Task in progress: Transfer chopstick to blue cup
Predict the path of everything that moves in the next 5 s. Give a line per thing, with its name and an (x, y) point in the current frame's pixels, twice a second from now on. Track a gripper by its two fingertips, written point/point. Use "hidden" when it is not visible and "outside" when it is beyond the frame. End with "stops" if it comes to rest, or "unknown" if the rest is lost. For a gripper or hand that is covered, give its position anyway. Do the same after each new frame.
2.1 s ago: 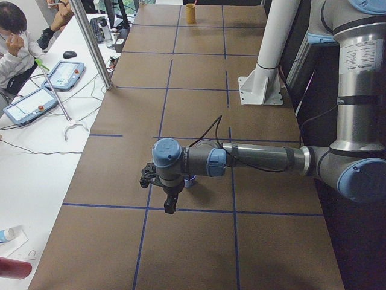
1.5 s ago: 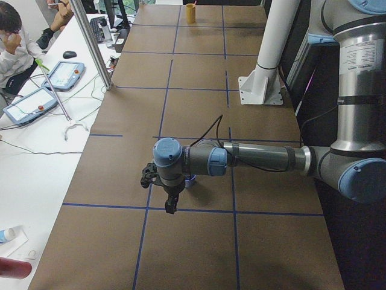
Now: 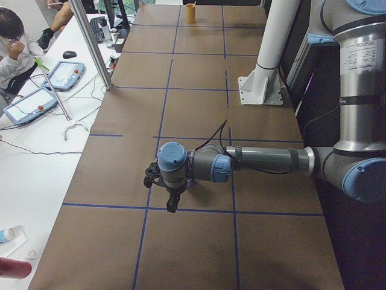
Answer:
blue cup: (189, 178) (189, 178) (189, 178) hidden hidden hidden hidden (186, 82) stops
robot's left gripper: (175, 207)/(182, 187) (178, 200)/(183, 180) (182, 193)/(185, 175) (184, 193)/(187, 176) (183, 171)/(183, 169) (182, 112)/(181, 111) (188, 86)/(187, 86) (188, 85)/(188, 84) (189, 84)/(189, 83) (190, 80)/(187, 72) (187, 80)/(182, 67)

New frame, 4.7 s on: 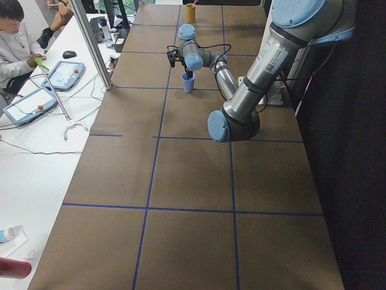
robot's left gripper: (189, 79)/(185, 66) (186, 80)/(181, 67) (185, 83)/(180, 70) (177, 93)/(173, 79) (175, 95)/(171, 81) stops
robot's right gripper: (198, 6)/(196, 1) (197, 5)/outside (192, 0)/outside (194, 3)/outside (194, 7)/(197, 3) (196, 8)/(197, 7) (197, 1)/(197, 0) outside outside (196, 8)/(196, 8) (193, 30)/(194, 30)

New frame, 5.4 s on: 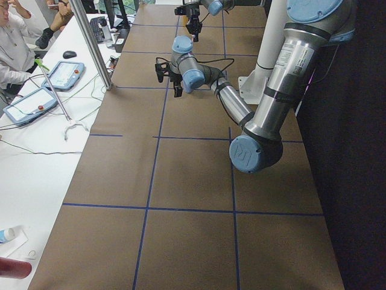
robot's left gripper: (176, 97)/(173, 83) (176, 98)/(173, 84) (176, 98)/(173, 83) (177, 102)/(173, 88) (174, 128)/(174, 114) (168, 162)/(173, 146) (163, 202)/(169, 183) (170, 205)/(175, 184) (187, 211)/(191, 189) (187, 214)/(191, 192) (182, 213)/(187, 191)
robot's right gripper: (196, 43)/(197, 43) (196, 51)/(197, 50) (194, 56)/(196, 56) (188, 53)/(196, 51) (175, 30)/(183, 29) (175, 20)/(178, 16) (179, 10)/(178, 5) (189, 5)/outside (195, 2)/outside (197, 2)/outside (199, 3)/outside

